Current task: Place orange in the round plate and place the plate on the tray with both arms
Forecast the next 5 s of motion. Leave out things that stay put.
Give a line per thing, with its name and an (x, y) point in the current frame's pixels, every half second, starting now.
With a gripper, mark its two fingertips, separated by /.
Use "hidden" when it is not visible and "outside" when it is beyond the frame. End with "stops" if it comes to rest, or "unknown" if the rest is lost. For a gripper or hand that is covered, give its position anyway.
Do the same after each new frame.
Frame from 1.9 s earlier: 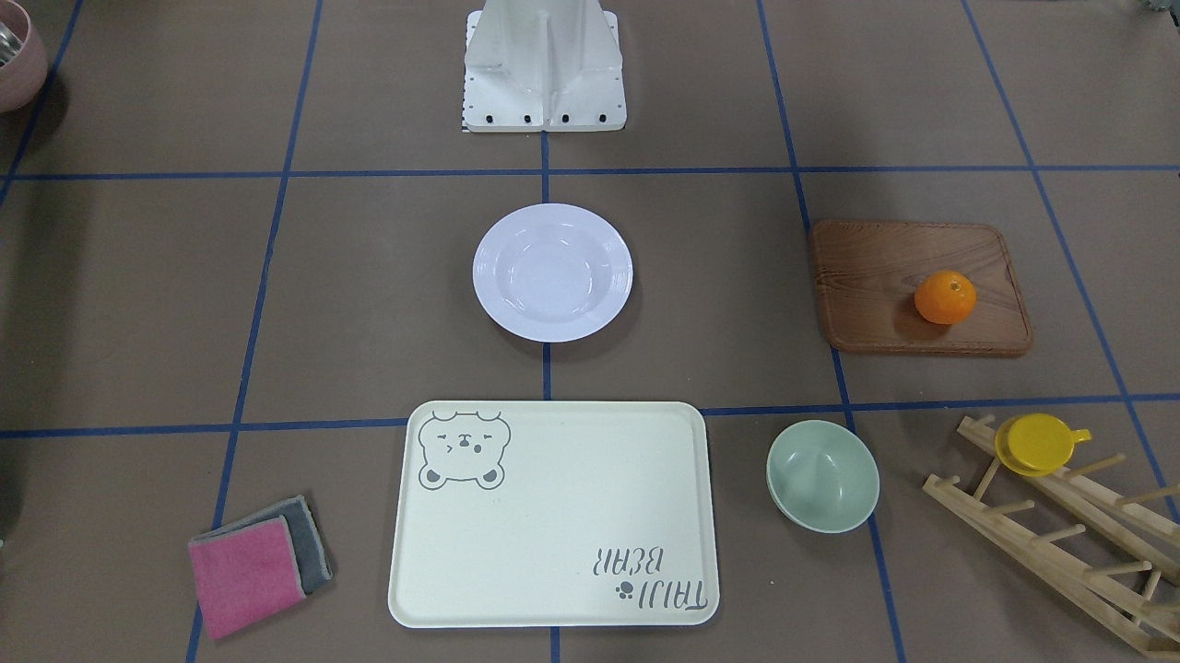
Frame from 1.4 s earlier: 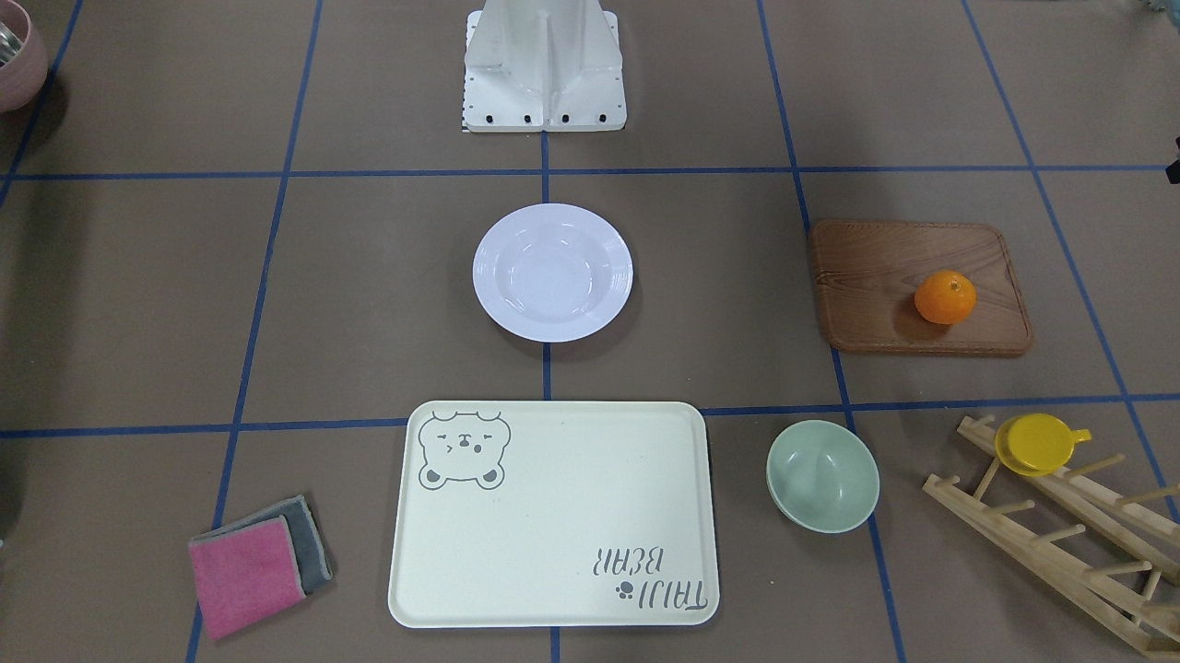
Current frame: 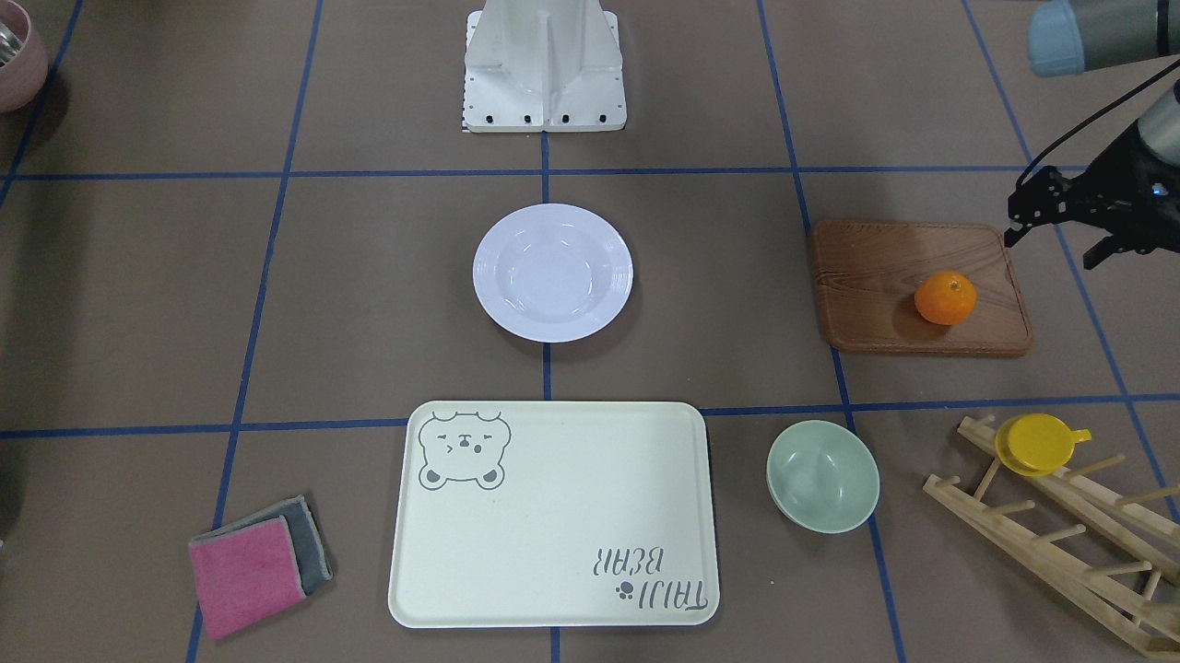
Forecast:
orange: (946, 296) (946, 296) (947, 297) (948, 299) (945, 300) (921, 301) (896, 302) (779, 294) (663, 286) (546, 278) (546, 283)
robot's left gripper: (1073, 265)/(1000, 245) (1012, 298)/(947, 279) (988, 307)/(925, 291) (980, 313)/(919, 296) (974, 311)/(914, 294) (960, 308)/(912, 293) (912, 311)/(860, 299) (727, 300)/(674, 297) (599, 281)/(548, 282) (569, 283)/(518, 282) (578, 279)/(514, 276)

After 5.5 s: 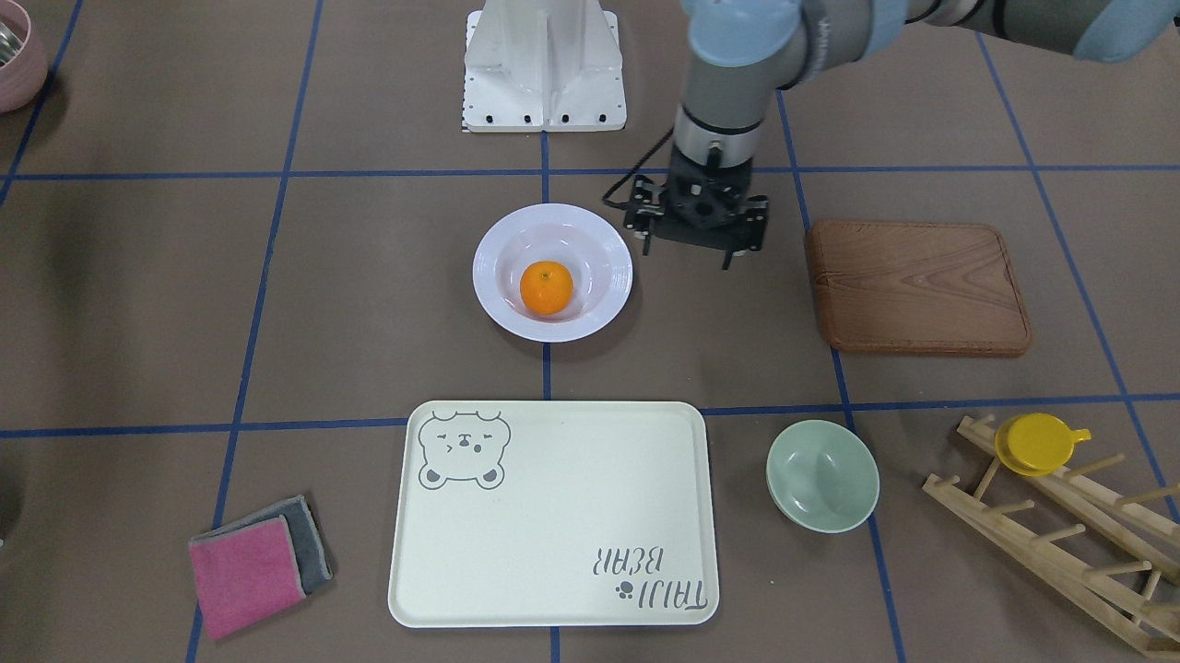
orange: (546, 287) (546, 287) (546, 287) (546, 287) (546, 287) (546, 287) (546, 287) (550, 293) (560, 304) (570, 333) (582, 376)
white round plate: (551, 273) (551, 273) (551, 273) (551, 273) (551, 273) (551, 273) (551, 273) (555, 277) (564, 287) (570, 313) (573, 355)
robot's left gripper: (708, 269)/(637, 256) (1000, 295)/(915, 270) outside/(1118, 243) outside outside outside stops
robot's right gripper: outside (56, 304)/outside (200, 282)/(143, 284) (374, 247)/(321, 249) (456, 218)/(413, 220) (488, 224)/(454, 223) (506, 242)/(476, 239) (524, 249)/(499, 246) (518, 257)/(509, 256) (515, 260)/(514, 260) (520, 251)/(519, 252)

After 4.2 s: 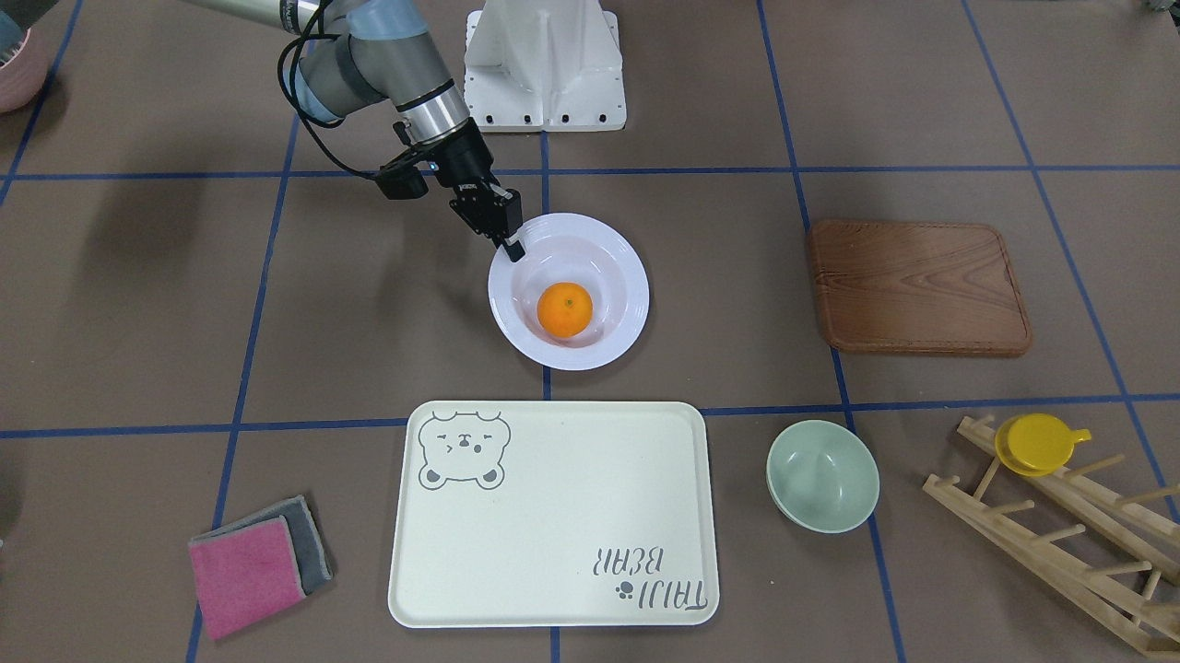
orange: (564, 309) (576, 353) (587, 396) (593, 442) (584, 495) (576, 527) (570, 522) stops
white round plate: (568, 291) (571, 332) (575, 373) (576, 417) (570, 468) (566, 500) stops
robot's right gripper: (519, 259)/(512, 258) (517, 256)/(516, 256) (514, 269)/(513, 269) (529, 387)/(528, 387) (524, 447)/(523, 446) (538, 409)/(510, 403) (491, 366)/(423, 359) (325, 365)/(243, 370) (87, 361)/outside outside outside

